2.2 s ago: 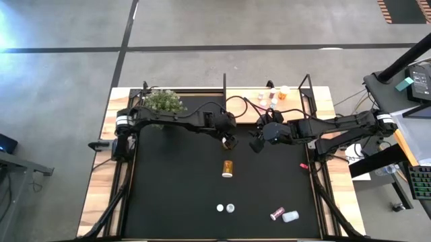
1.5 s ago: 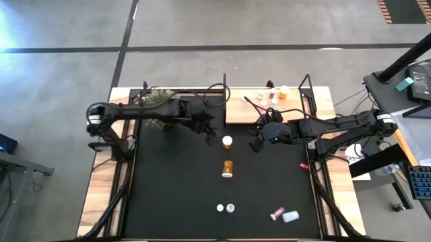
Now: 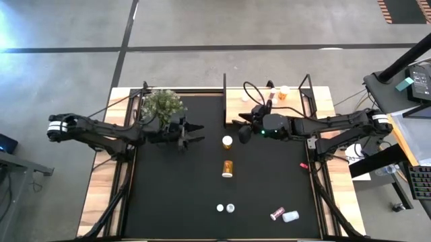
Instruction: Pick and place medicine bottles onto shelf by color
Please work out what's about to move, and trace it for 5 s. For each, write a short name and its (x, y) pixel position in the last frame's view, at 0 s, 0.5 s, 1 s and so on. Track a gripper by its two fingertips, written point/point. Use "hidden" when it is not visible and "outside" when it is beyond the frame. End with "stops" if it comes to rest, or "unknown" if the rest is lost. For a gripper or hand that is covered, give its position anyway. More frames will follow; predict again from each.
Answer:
orange pill bottle with white cap: (227, 143) (227, 143) (227, 143) (227, 143) (227, 143) hidden hidden hidden hidden hidden (220, 151)
left gripper: (205, 138)/(205, 126) (199, 141)/(200, 130) (197, 142)/(198, 132) (195, 142)/(197, 132) (195, 141)/(197, 132) (194, 141)/(196, 132) (194, 142)/(196, 133) (193, 142)/(195, 133) (193, 142)/(195, 134) (193, 141)/(195, 133) (192, 136)/(193, 128)
right gripper: (232, 120)/(238, 114) (231, 137)/(238, 128) (230, 140)/(236, 131) (229, 142)/(234, 135) (226, 145)/(231, 136) (224, 148)/(227, 137) stops

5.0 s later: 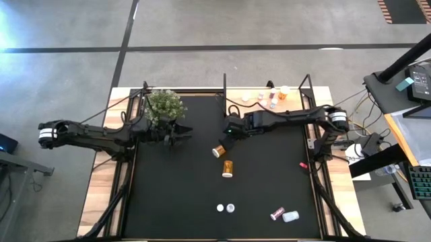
orange pill bottle with white cap: (220, 151) (218, 152) (218, 152) (218, 152) (218, 152) (218, 151) (219, 150) (218, 139) (215, 131) (214, 127) (217, 123)
left gripper: (192, 136)/(193, 128) (192, 136)/(193, 128) (192, 138)/(194, 130) (190, 142)/(194, 137) (190, 144)/(194, 140) (190, 145)/(194, 141) (189, 145)/(194, 141) (190, 139)/(195, 135) (198, 137)/(199, 126) (204, 132)/(203, 120) (208, 129)/(207, 117)
right gripper: (226, 146)/(225, 137) (227, 146)/(225, 136) (228, 149)/(223, 138) (226, 154)/(219, 143) (223, 156)/(217, 146) (222, 156)/(218, 146) (222, 155)/(219, 145) (220, 143)/(221, 134) (217, 136)/(220, 128) (216, 133)/(220, 124) (217, 131)/(222, 121)

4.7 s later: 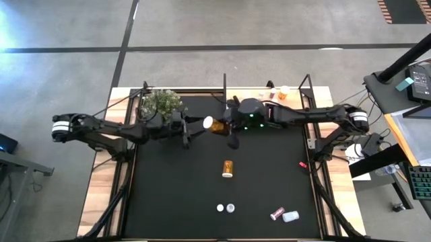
orange pill bottle with white cap: (214, 125) (218, 122) (222, 118) (215, 122) (214, 121) (214, 121) (215, 125) (216, 133) (215, 145) (213, 154) (212, 157)
left gripper: (206, 130)/(205, 118) (209, 128)/(208, 116) (212, 126)/(211, 113) (213, 126)/(211, 115) (215, 127)/(214, 116) (215, 127)/(215, 118) (216, 131)/(216, 123) (216, 138)/(217, 132) (215, 149)/(218, 142) (213, 158)/(216, 151) (212, 161)/(215, 153)
right gripper: (215, 132)/(220, 123) (217, 129)/(223, 120) (219, 126)/(225, 116) (213, 129)/(219, 119) (212, 129)/(218, 119) (212, 129)/(218, 119) (218, 130)/(223, 120) (229, 132)/(231, 122) (235, 135)/(238, 124) (234, 138)/(239, 127) (231, 141)/(233, 129)

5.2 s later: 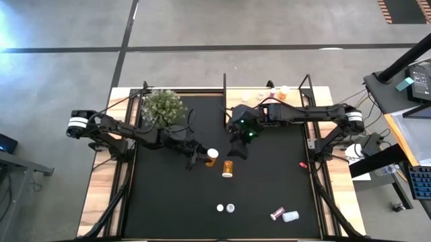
orange pill bottle with white cap: (211, 157) (211, 157) (212, 155) (212, 153) (212, 153) (212, 153) (212, 153) (213, 153) (213, 153) (213, 154) (218, 152)
right gripper: (229, 142)/(230, 130) (220, 145)/(217, 136) (218, 149)/(212, 138) (218, 151)/(211, 140) (218, 151)/(211, 140) (218, 151)/(211, 141) (217, 151)/(211, 141) (217, 152)/(212, 143) (217, 152)/(212, 144) (217, 152)/(212, 144) (222, 150)/(218, 142)

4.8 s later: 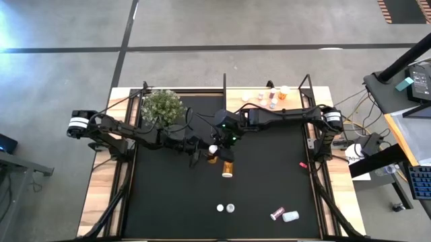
orange pill bottle with white cap: (213, 154) (226, 148) hidden hidden hidden hidden hidden hidden hidden hidden (286, 104)
left gripper: (214, 159)/(215, 147) (215, 157)/(216, 147) (215, 153)/(215, 144) (214, 146)/(214, 137) (214, 140)/(213, 131) (215, 135)/(214, 126) (215, 132)/(215, 123) stops
right gripper: (217, 153)/(212, 145) (230, 147)/(226, 139) (254, 135)/(252, 127) (279, 123)/(279, 115) (286, 119)/(286, 111) (283, 115)/(284, 107) (283, 110)/(285, 102) (283, 107)/(286, 99) stops

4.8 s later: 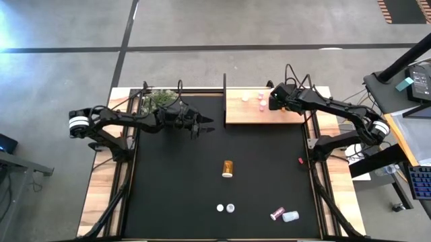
left gripper: (215, 129)/(215, 120) (215, 131)/(215, 122) (215, 132)/(215, 124) (213, 152)/(214, 142) (212, 171)/(214, 160) (210, 187)/(213, 175) (204, 193)/(208, 180) (198, 198)/(204, 185) (195, 198)/(201, 186) stops
right gripper: (284, 108)/(288, 97) (279, 110)/(283, 99) (275, 112)/(279, 101) (276, 133)/(276, 123) (276, 154)/(274, 145) (273, 174)/(268, 164) (255, 186)/(250, 176) (237, 197)/(231, 188) (228, 209)/(222, 200) (224, 212)/(219, 204) (223, 213)/(218, 204)

